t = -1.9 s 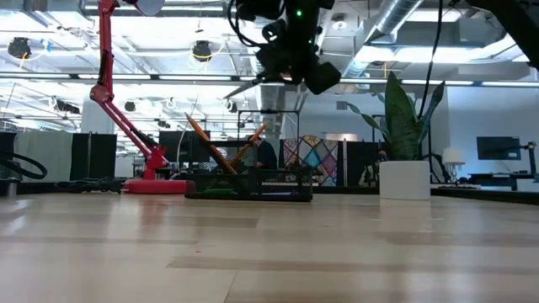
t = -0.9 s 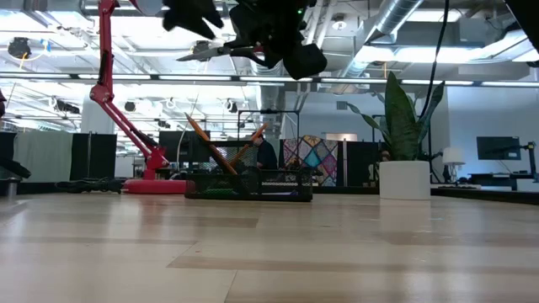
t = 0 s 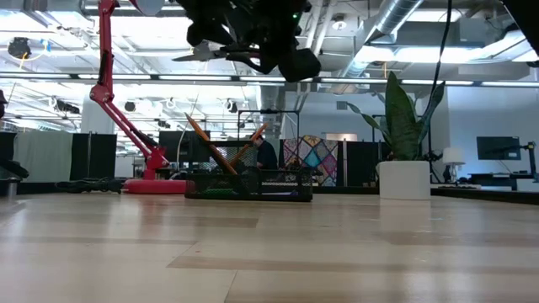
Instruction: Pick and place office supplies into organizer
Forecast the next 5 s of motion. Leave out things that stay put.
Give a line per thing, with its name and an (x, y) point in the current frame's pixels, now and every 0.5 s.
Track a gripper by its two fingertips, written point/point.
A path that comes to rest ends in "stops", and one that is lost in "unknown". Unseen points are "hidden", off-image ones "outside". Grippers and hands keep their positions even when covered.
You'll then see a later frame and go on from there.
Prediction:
scissors with black and red handles: (219, 56) (213, 56) (215, 57) (213, 64) (211, 72) (229, 51) (223, 65) (225, 84) (237, 110) (246, 135) (245, 147)
robot's left gripper: (239, 45)/(244, 33) (242, 52)/(248, 42) (244, 50)/(247, 45) (242, 51)/(243, 50) (236, 59)/(236, 58) (247, 35)/(248, 34) (230, 39)/(230, 39) (224, 52)/(224, 51) (247, 78)/(247, 77) (249, 104)/(250, 103) (249, 121)/(251, 119)
robot's right gripper: (265, 70)/(265, 70) (261, 72)/(261, 72) (261, 70)/(261, 70) (264, 71)/(261, 65) (290, 78)/(286, 67) (347, 95)/(346, 88) (365, 93)/(366, 88) (347, 90)/(350, 86) (346, 91)/(348, 87) stops

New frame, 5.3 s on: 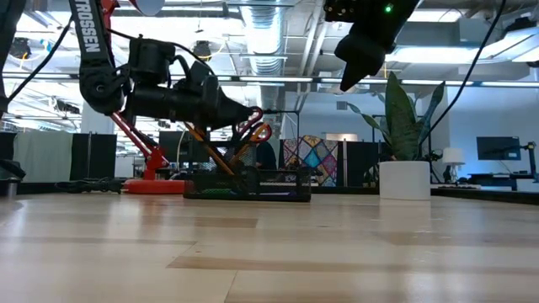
robot's left gripper: (248, 116)/(252, 111) (225, 28)/(227, 16) outside (145, 30)/(142, 14) (153, 62)/(149, 46) (154, 75)/(150, 60) (151, 102)/(149, 89) stops
robot's right gripper: (342, 90)/(345, 86) (343, 89)/(346, 85) outside outside/(405, 5) (425, 46)/(421, 55) (425, 67)/(423, 73) (428, 93)/(426, 97) stops

